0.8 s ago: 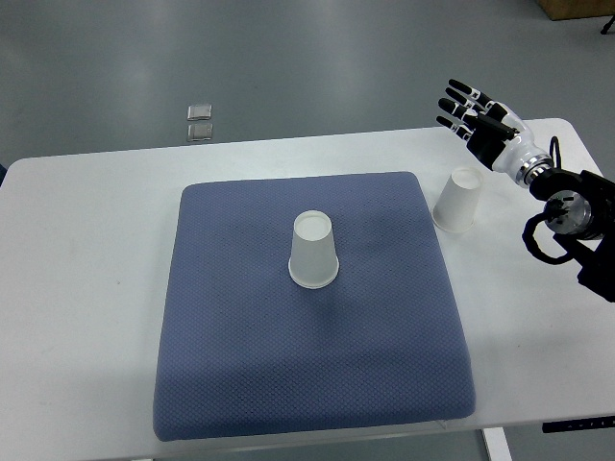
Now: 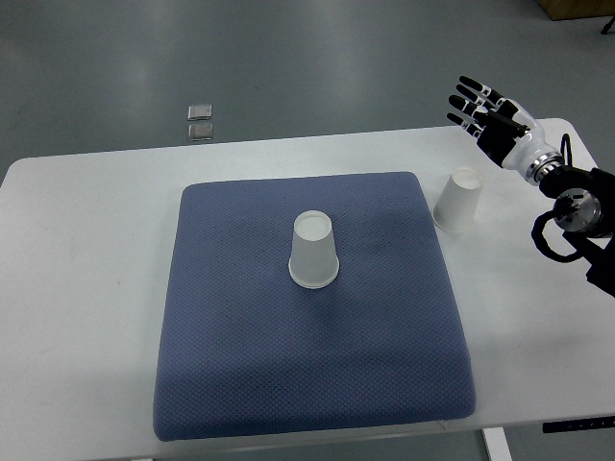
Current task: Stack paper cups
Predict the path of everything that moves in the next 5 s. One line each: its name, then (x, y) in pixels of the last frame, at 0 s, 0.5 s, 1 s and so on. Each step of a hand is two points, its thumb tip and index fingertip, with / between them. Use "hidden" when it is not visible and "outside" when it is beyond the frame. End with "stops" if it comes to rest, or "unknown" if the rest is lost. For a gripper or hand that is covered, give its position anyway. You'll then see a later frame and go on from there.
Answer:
white paper cup: (457, 200) (457, 200) (457, 200) (457, 200) (457, 200) (457, 199) (459, 197) (439, 186) (382, 160) (325, 143) (309, 168)
robot hand: (476, 115)/(460, 78) (450, 137)/(445, 100) (439, 159)/(435, 121) (449, 181)/(434, 144) (459, 200)/(439, 164) (465, 202)/(445, 170) (465, 199)/(448, 172) (444, 185)/(427, 160) (391, 158)/(368, 132) (338, 140)/(307, 112) (323, 165)/(287, 141)

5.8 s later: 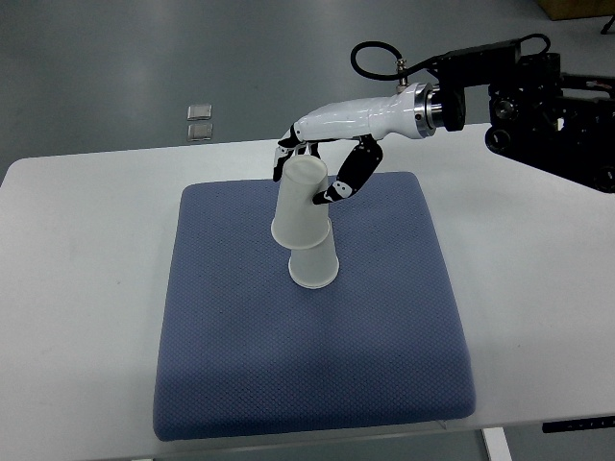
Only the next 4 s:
white paper cup: (301, 203) (308, 203) (308, 193) (313, 209) (311, 207) (313, 232) (313, 246) stops
robot hand: (314, 200)/(275, 180) (320, 200)/(282, 181) (321, 191)/(283, 172) (325, 207)/(288, 188) (328, 207)/(288, 187) (329, 195)/(289, 163) (350, 160)/(327, 120) (403, 133)/(405, 94) (446, 156)/(445, 123)

